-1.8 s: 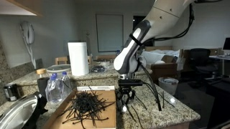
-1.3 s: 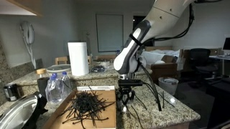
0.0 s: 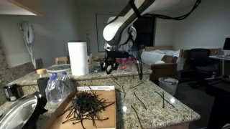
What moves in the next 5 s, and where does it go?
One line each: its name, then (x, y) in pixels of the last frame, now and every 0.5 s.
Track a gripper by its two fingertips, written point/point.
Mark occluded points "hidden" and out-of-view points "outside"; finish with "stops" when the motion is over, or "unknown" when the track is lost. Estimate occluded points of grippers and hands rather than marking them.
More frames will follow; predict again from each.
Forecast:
black zip tie: (115, 81) (92, 91) (90, 100) stops
black zip tie: (141, 101) (141, 101) (141, 101) (141, 101) (141, 101) (141, 101) (140, 101) (139, 100) (134, 100) (129, 100) (128, 100)
gripper: (109, 75)/(108, 75) (88, 79)/(86, 79) (95, 76)/(86, 79) (105, 75)/(92, 79) (120, 80)/(108, 82) (128, 89)/(116, 90) (133, 94)/(121, 94) (134, 97)/(123, 97) (129, 96)/(122, 96) (124, 96)/(123, 96) (124, 96)/(123, 96)

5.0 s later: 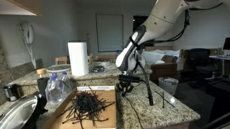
gripper: (124, 96)/(123, 96) (122, 89)/(121, 89) (115, 79)/(114, 79) (93, 90)/(92, 90) (95, 95)/(88, 95) (106, 89)/(93, 90) (124, 95)/(110, 96) (137, 98)/(124, 98) (139, 106)/(125, 106) (133, 106)/(125, 106) (127, 105)/(126, 105)

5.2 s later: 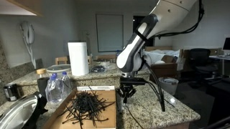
shallow cardboard box of zip ties: (86, 109) (86, 109) (86, 109) (90, 108) (94, 108) (95, 107) (95, 107) (95, 107) (93, 108) (88, 109) (89, 108)
gripper: (125, 103)/(125, 103) (120, 92)/(119, 92) (119, 91)/(114, 91) (126, 102)/(114, 104) (134, 100)/(121, 100) (135, 95)/(122, 95) (133, 96)/(120, 95) (136, 97)/(124, 96) (132, 100)/(120, 99) (126, 98)/(114, 98) (126, 98)/(114, 97)

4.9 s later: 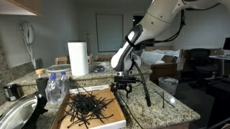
gripper: (126, 98)/(115, 97) (127, 97)/(115, 97) (129, 95)/(118, 94) (128, 98)/(117, 97) (128, 98)/(116, 97) (126, 97)/(118, 98) (122, 97)/(120, 97) (121, 96)/(120, 97) (113, 83)/(112, 83) (108, 78)/(104, 78) (113, 78)/(103, 78)

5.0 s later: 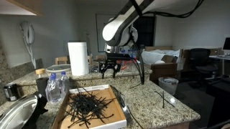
black zip tie: (121, 98) (121, 98) (121, 98) (121, 98) (121, 99) (123, 100) (124, 100) (120, 94) (113, 91) (104, 96) (96, 101)
gripper: (113, 78)/(103, 78) (123, 83)/(111, 83) (125, 90)/(114, 91) (127, 92)/(116, 93) (123, 94)/(116, 95) (120, 94)/(117, 94) (119, 94)/(118, 94) (113, 88)/(112, 88) (107, 76)/(107, 76) (91, 82)/(90, 82) (91, 92)/(89, 92)

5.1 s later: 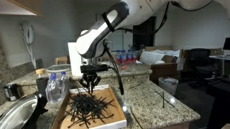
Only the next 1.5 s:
gripper: (92, 92)/(90, 93) (95, 86)/(86, 88) (108, 77)/(92, 79) (125, 74)/(108, 76)

